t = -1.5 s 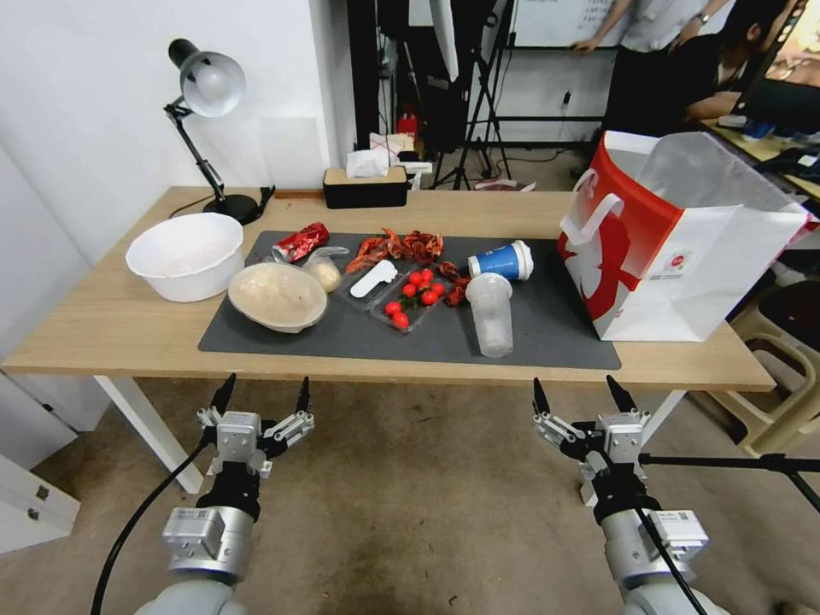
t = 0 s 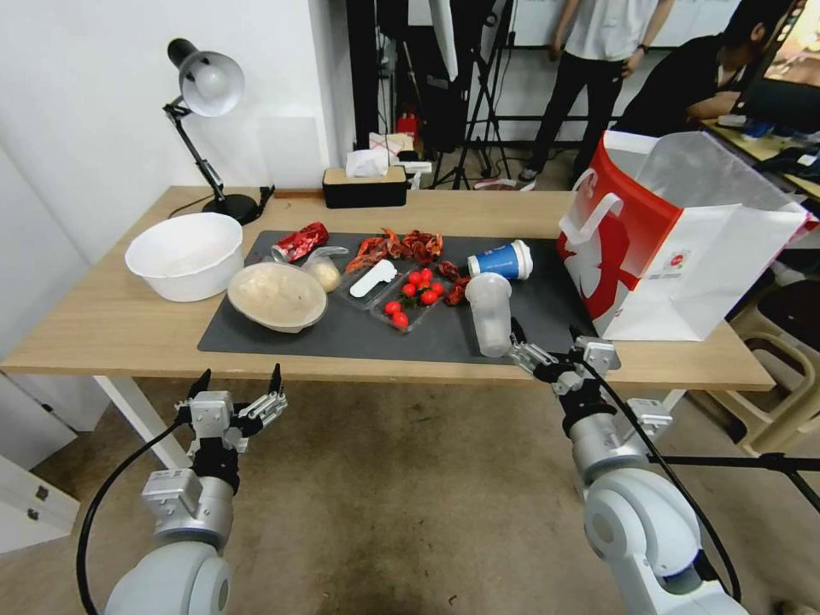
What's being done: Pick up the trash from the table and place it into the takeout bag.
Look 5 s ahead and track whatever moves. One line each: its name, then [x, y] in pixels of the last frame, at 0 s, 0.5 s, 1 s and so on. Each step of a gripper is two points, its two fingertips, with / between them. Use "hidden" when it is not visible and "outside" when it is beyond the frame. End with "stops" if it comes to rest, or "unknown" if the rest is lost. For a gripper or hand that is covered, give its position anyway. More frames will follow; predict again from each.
clear plastic cup: [491, 314] [491, 313] [491, 313] [492, 307] [500, 277] [563, 232] [663, 177] [723, 143] hidden hidden hidden
robot's left gripper: [212, 371]/[278, 366] [215, 372]/[280, 366] [204, 374]/[271, 367] [202, 375]/[269, 367] [199, 376]/[267, 369] [201, 376]/[268, 369] [199, 376]/[268, 370] [193, 377]/[263, 371] [194, 374]/[264, 369] [201, 374]/[269, 370] [212, 373]/[278, 371]
robot's right gripper: [571, 325]/[514, 317] [552, 323]/[499, 316] [525, 329]/[474, 322] [517, 330]/[476, 323] [511, 315]/[484, 311] [636, 157]/[604, 152] [758, 138]/[723, 124] [747, 176]/[704, 157] [755, 161]/[690, 133] [673, 188]/[604, 180] [609, 297]/[537, 304]

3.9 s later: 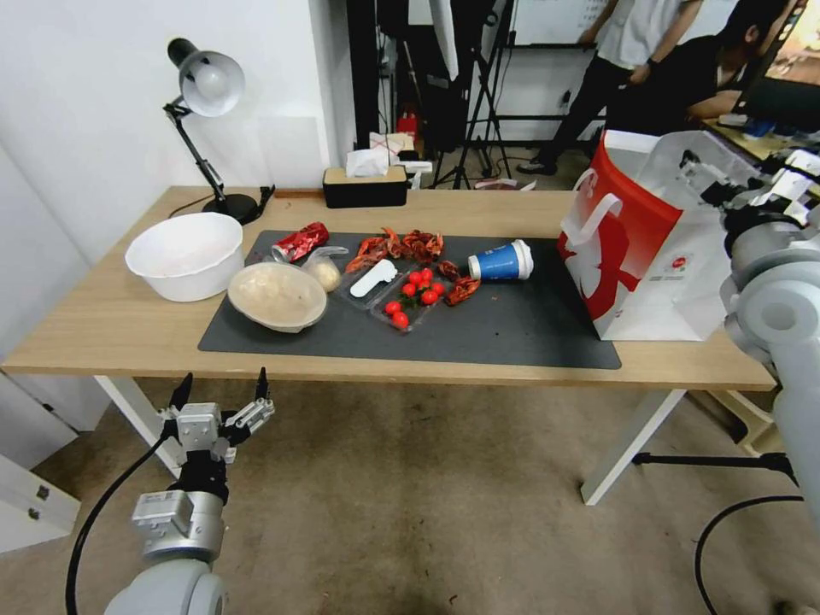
robot's left gripper: [193, 375]/[264, 370] [200, 374]/[269, 369] [210, 373]/[277, 371] [216, 372]/[280, 371] [214, 373]/[278, 371] [213, 373]/[277, 371] [211, 371]/[276, 368] [212, 374]/[277, 371] [211, 378]/[276, 375] stops
robot's right gripper: [759, 171]/[696, 143] [687, 179]/[618, 168] [621, 264]/[548, 271] [593, 371]/[525, 371] [586, 381]/[519, 379] [578, 354]/[514, 351] [569, 313]/[513, 308] [540, 283]/[488, 275] [521, 268]/[474, 250] [519, 269]/[476, 245] [507, 273]/[467, 247]

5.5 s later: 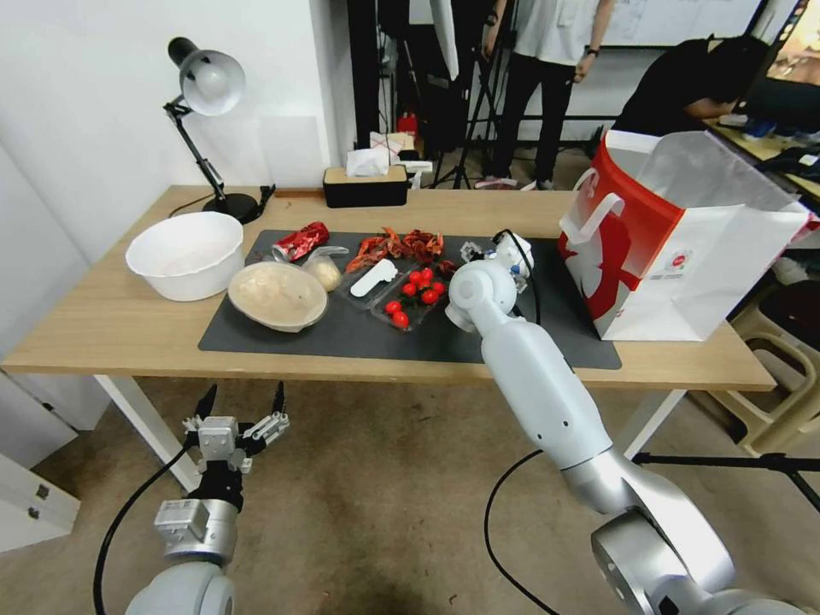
blue paper cup with white lid: [504, 263] [504, 263] [510, 260] [514, 240] [557, 209] [626, 178] [694, 147] hidden hidden hidden hidden
robot's right gripper: [517, 274]/[479, 246] [523, 278]/[488, 249] [516, 272]/[499, 257] [510, 252]/[509, 252] [493, 182]/[493, 182] [557, 130]/[557, 130] [717, 141]/[709, 135] [722, 165]/[686, 134] [708, 104]/[664, 57] [618, 152]/[553, 160] [577, 259]/[509, 277]

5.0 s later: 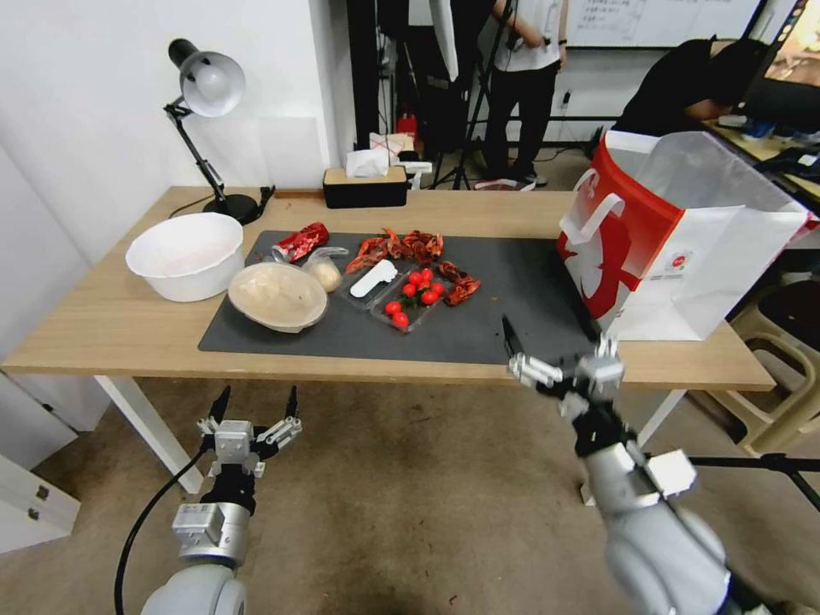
beige paper bowl: [277, 297] [277, 297] [277, 297] [277, 297] [277, 297] [277, 297] [273, 297] [271, 292] [305, 267] [377, 215] [487, 164]
robot's left gripper: [233, 389]/[295, 389] [231, 386]/[294, 386] [232, 379]/[295, 380] [246, 335]/[306, 357] [259, 306]/[307, 341] [268, 303]/[310, 340] [282, 303]/[300, 324] [300, 314]/[301, 315] [340, 273]/[340, 274] [406, 231]/[406, 231] [507, 186]/[507, 187]
robot's right gripper: [577, 259]/[509, 277] [590, 370]/[523, 375] [601, 378]/[534, 378] [603, 371]/[537, 370] [598, 367]/[533, 366] [598, 368]/[534, 365] [595, 370]/[534, 367] [593, 368]/[535, 364] [596, 364]/[537, 361] [601, 357]/[542, 353] [611, 355]/[548, 351]

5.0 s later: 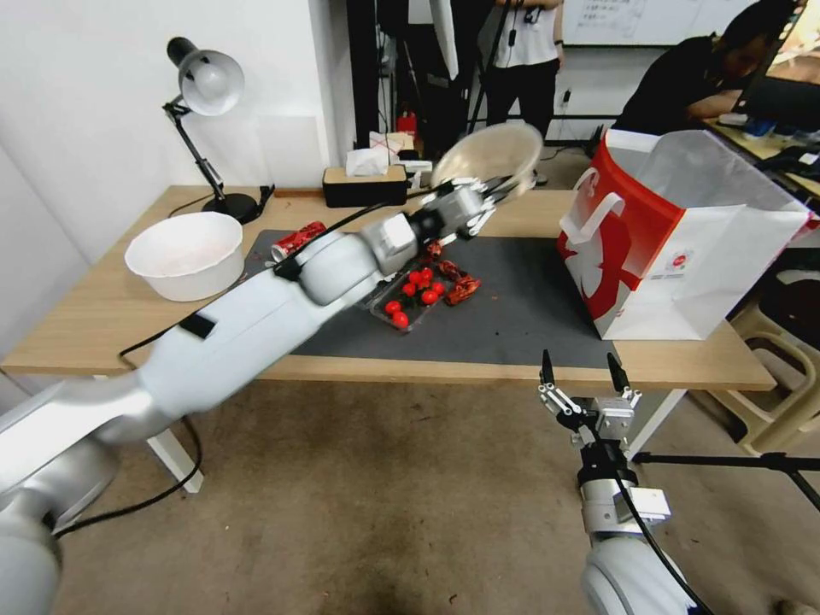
beige paper bowl: [487, 164] [584, 115] [701, 101] [711, 121] [722, 141] [717, 161] hidden hidden hidden hidden hidden
robot's left gripper: [507, 186]/[507, 187] [631, 126]/[632, 127] [750, 113]/[751, 114] [803, 136]/[804, 137] [766, 152]/[767, 153] [745, 130]/[773, 163] [597, 106]/[651, 152] [425, 156]/[473, 189] [320, 204]/[374, 230] [252, 289]/[312, 305] [224, 343]/[286, 352]
robot's right gripper: [611, 355]/[548, 351] [608, 357]/[541, 355] [608, 358]/[541, 355] [606, 358]/[540, 355] [600, 356]/[534, 354] [601, 357]/[534, 354] [604, 355]/[536, 353] [600, 357]/[534, 356] [599, 361]/[532, 360] stops

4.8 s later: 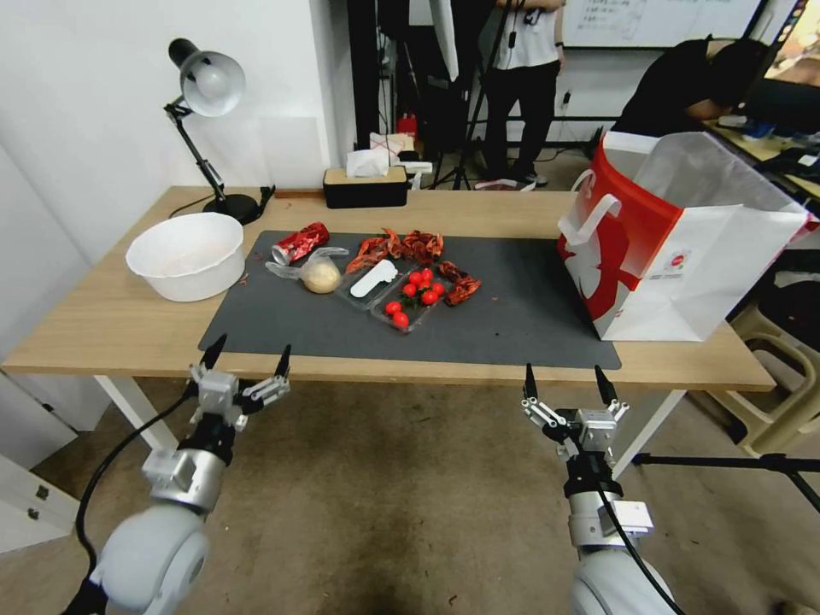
bun in clear plastic bag: [316, 272] [316, 272] [316, 272] [316, 272] [316, 272] [316, 272] [316, 272] [315, 272] [313, 273] [371, 223] [430, 174]
robot's left gripper: [230, 332]/[292, 343] [221, 366]/[283, 374] [239, 346]/[300, 356] [261, 298]/[317, 310] [271, 260]/[322, 269] [297, 263]/[342, 263] [302, 266]/[342, 267] [310, 273]/[327, 274] [313, 279]/[321, 280] [318, 257]/[319, 258] [373, 187]/[375, 187]

